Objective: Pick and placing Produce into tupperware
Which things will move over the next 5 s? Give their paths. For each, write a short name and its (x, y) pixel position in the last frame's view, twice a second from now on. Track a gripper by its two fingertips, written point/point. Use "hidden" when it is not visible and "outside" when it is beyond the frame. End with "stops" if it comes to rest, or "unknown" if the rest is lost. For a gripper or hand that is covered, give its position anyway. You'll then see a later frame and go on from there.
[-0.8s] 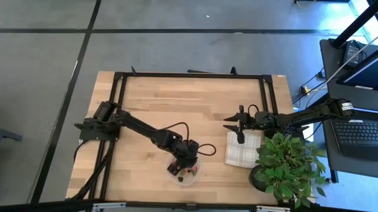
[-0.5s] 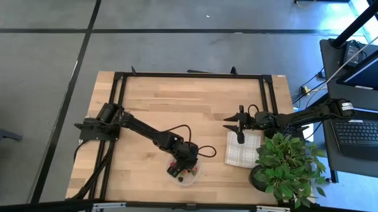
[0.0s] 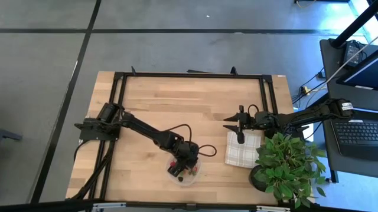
robot's left gripper: (191, 164)/(188, 169) (191, 148)/(187, 153) (173, 105)/(173, 111) (152, 99)/(153, 104) (143, 98)/(145, 103) (145, 100)/(147, 105) stops
robot's right gripper: (223, 126)/(223, 120) (223, 126)/(223, 120) (224, 115)/(225, 110) (232, 110)/(233, 105) (236, 109)/(237, 104) stops

